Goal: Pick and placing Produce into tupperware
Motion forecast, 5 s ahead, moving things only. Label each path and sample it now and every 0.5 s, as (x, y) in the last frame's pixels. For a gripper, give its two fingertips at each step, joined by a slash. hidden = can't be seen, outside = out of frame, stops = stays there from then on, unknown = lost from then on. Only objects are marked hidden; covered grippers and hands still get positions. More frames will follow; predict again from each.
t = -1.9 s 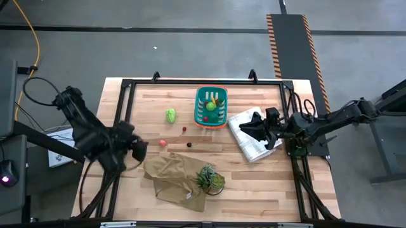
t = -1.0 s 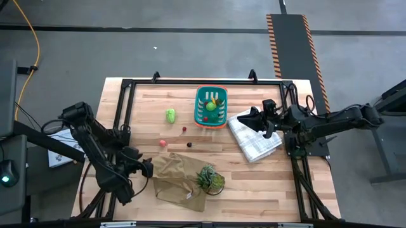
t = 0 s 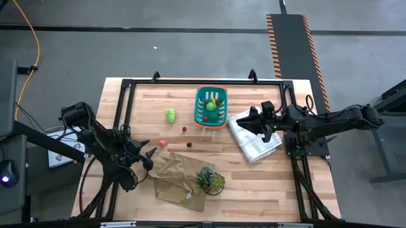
robot's left gripper: (150, 141)/(157, 147) (157, 139)/(164, 145) (156, 141)/(163, 147) (157, 140)/(164, 147) (158, 142)/(164, 149) (159, 142)/(166, 149) (158, 141)/(165, 147) (159, 140)/(166, 146) (159, 140)/(166, 146) (159, 139)/(166, 145) (162, 138)/(169, 144)
robot's right gripper: (238, 123)/(236, 121) (237, 127)/(235, 125) (238, 132)/(236, 130) stops

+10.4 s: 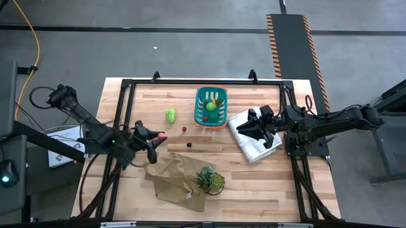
pink toy radish: (162, 136) (157, 118) (168, 101) (191, 97) (196, 98) (202, 99) hidden hidden hidden hidden hidden
robot's left gripper: (165, 133)/(167, 137) (160, 113)/(162, 118) (174, 100)/(176, 105) (196, 97)/(198, 101) (202, 98)/(203, 101) (204, 98)/(205, 101) (210, 99)/(211, 102) (207, 103)/(208, 106) (208, 105)/(209, 109) stops
robot's right gripper: (238, 132)/(237, 129) (240, 128)/(239, 126) (243, 122)/(241, 120) (244, 120)/(242, 118) (244, 116)/(242, 114) (243, 112)/(241, 110) stops

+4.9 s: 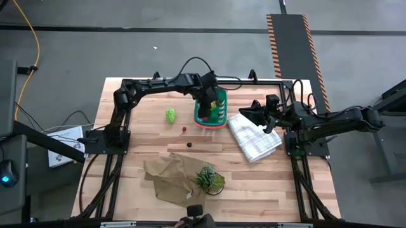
robot's left gripper: (210, 104)/(211, 107) (210, 106)/(210, 110) (210, 105)/(210, 110) (213, 83)/(215, 88) (194, 74)/(198, 79) (171, 75)/(176, 79) (170, 77)/(174, 81) (156, 94)/(161, 98) (157, 111)/(163, 113) (163, 111)/(169, 111) (163, 114)/(175, 112)
robot's right gripper: (240, 112)/(239, 110) (240, 111)/(239, 110) (240, 112)/(239, 110) (240, 113)/(239, 112) (240, 120)/(239, 118) (240, 121)/(238, 119) (241, 120)/(239, 118) (243, 108)/(242, 106) (242, 99)/(241, 97) (248, 102)/(246, 100) (251, 105)/(249, 103)

